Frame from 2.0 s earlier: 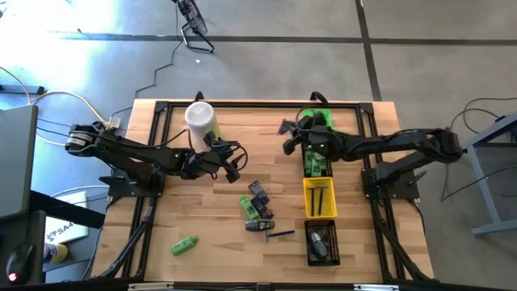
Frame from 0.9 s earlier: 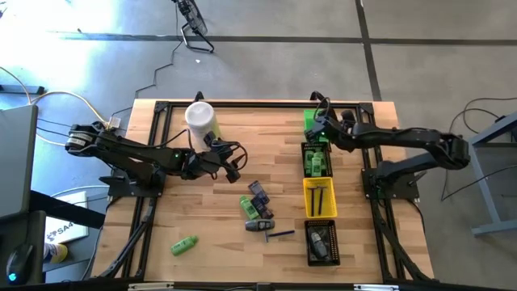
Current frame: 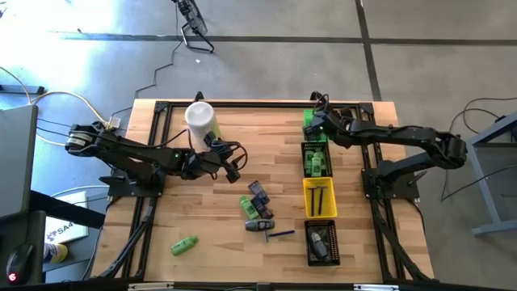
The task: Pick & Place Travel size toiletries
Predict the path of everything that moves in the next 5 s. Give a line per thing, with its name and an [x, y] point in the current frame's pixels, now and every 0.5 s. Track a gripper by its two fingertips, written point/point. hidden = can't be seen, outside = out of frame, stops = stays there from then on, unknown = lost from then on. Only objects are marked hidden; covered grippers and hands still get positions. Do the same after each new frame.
robot's left gripper: [237, 143]/[245, 154] [237, 143]/[245, 154] [238, 144]/[245, 155] [243, 154]/[248, 165] stops
robot's right gripper: [314, 119]/[322, 115] [294, 129]/[298, 126] [281, 158]/[281, 156] [279, 178]/[279, 177] [278, 204]/[278, 204] [277, 225]/[277, 225] [286, 237]/[286, 237] [284, 236]/[283, 232] stops

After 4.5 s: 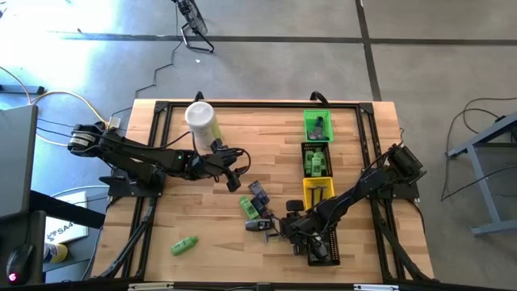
blue disposable razor: [279, 234] [281, 235] [282, 236] [285, 232] [288, 226] hidden hidden hidden hidden hidden hidden
robot's left gripper: [243, 154]/[248, 166] [242, 155]/[248, 166] [242, 155]/[248, 166] [241, 155]/[247, 167] [241, 155]/[246, 167] [240, 156]/[246, 167] [240, 156]/[246, 167] [240, 156]/[246, 167] [241, 159]/[247, 170] [240, 158]/[244, 169] [227, 168]/[228, 172]
robot's right gripper: [285, 237]/[284, 228] [283, 237]/[282, 229] [282, 235]/[282, 233] [286, 238]/[286, 237] [301, 215]/[301, 213] [319, 196]/[319, 196] [320, 195]/[322, 193] [309, 196]/[313, 190] [287, 207]/[287, 207] [287, 207]/[287, 207] [284, 201]/[284, 201]

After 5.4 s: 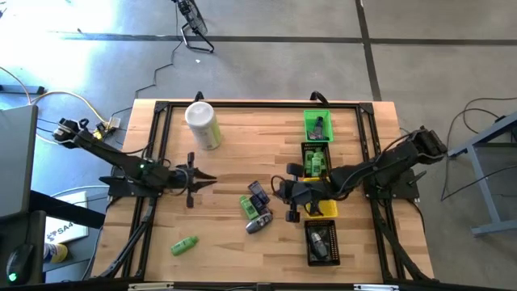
small gray bottle: [259, 223] [259, 223] [259, 223] [259, 223] [259, 223] [259, 223] hidden hidden hidden [273, 217] hidden
robot's left gripper: [217, 179]/[217, 181] [206, 182]/[206, 184] stops
robot's right gripper: [274, 195]/[274, 195] [266, 194]/[266, 194] [259, 205]/[259, 205] [257, 224]/[257, 224] [252, 225]/[252, 222] [254, 233]/[252, 216] [257, 237]/[255, 221] [256, 236]/[254, 222] [256, 235]/[254, 223] [264, 229]/[264, 217] [301, 231]/[305, 220]

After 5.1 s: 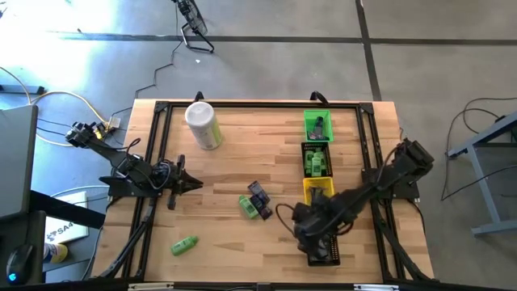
robot's right gripper: [305, 233]/[310, 221] [314, 236]/[320, 227] [315, 242]/[323, 233] [320, 246]/[329, 235] [313, 235]/[319, 227] [289, 216]/[292, 207] [278, 192]/[282, 184] [272, 177]/[276, 170] [262, 169]/[265, 162] [261, 176]/[264, 170] [262, 191]/[266, 185]

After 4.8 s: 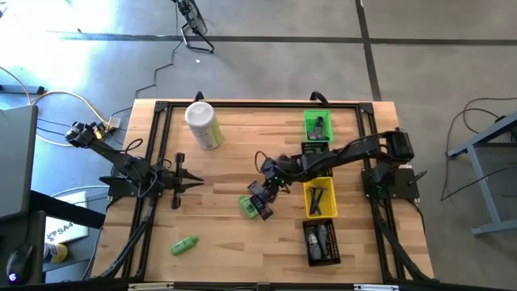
dark navy tube: [258, 192] [258, 192] [258, 192] [258, 192] hidden hidden hidden hidden hidden hidden [287, 157]
robot's right gripper: [261, 186]/[265, 180] [263, 196]/[267, 190] [261, 202]/[263, 198] [261, 198]/[261, 198] [260, 193]/[262, 190] [257, 194]/[265, 184] [259, 198]/[266, 189] [260, 197]/[266, 190] [261, 196]/[265, 191] [269, 180]/[272, 175] [298, 143]/[301, 140]

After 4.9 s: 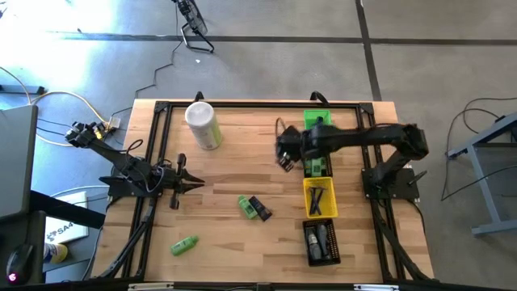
dark navy tube: [284, 160] [297, 147] [309, 133] hidden hidden [316, 126] stops
robot's right gripper: [293, 149]/[297, 145] [314, 134]/[318, 132] [317, 128]/[323, 125] [309, 131]/[317, 127] [278, 145]/[280, 142] [269, 159]/[269, 157] [265, 145]/[266, 143] [265, 140]/[266, 138] [267, 160]/[267, 157] [259, 181]/[259, 179] [261, 183]/[261, 180]

